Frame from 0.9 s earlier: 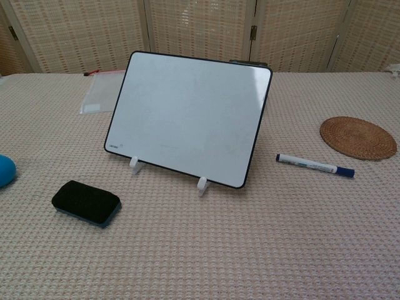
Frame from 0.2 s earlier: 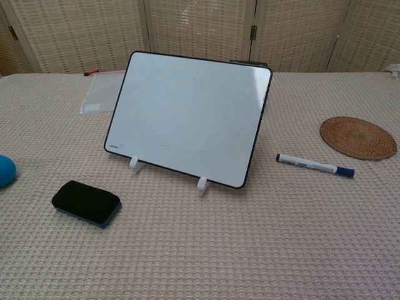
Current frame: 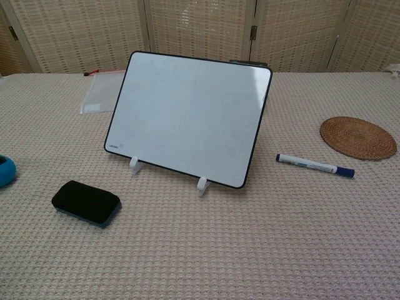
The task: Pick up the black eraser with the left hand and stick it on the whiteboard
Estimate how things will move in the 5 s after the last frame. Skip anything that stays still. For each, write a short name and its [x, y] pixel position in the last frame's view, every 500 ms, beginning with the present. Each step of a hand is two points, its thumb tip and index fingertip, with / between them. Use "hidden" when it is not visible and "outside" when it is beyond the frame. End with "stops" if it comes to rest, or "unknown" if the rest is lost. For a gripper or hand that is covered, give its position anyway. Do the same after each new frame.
black whiteboard eraser: [86, 204] [86, 204] [86, 204] [86, 204] [82, 206] [89, 194] [86, 188] [125, 148] [155, 118] [172, 112] [183, 115]
left robot hand: [0, 228]/[5, 160] [28, 229]/[77, 174] [53, 216]/[89, 181] [57, 212]/[97, 179] [65, 214]/[89, 190] [72, 201]/[95, 177] [67, 196]/[91, 170] [109, 158]/[126, 130] [142, 129]/[154, 100] [161, 123]/[171, 96] [173, 128]/[186, 86]

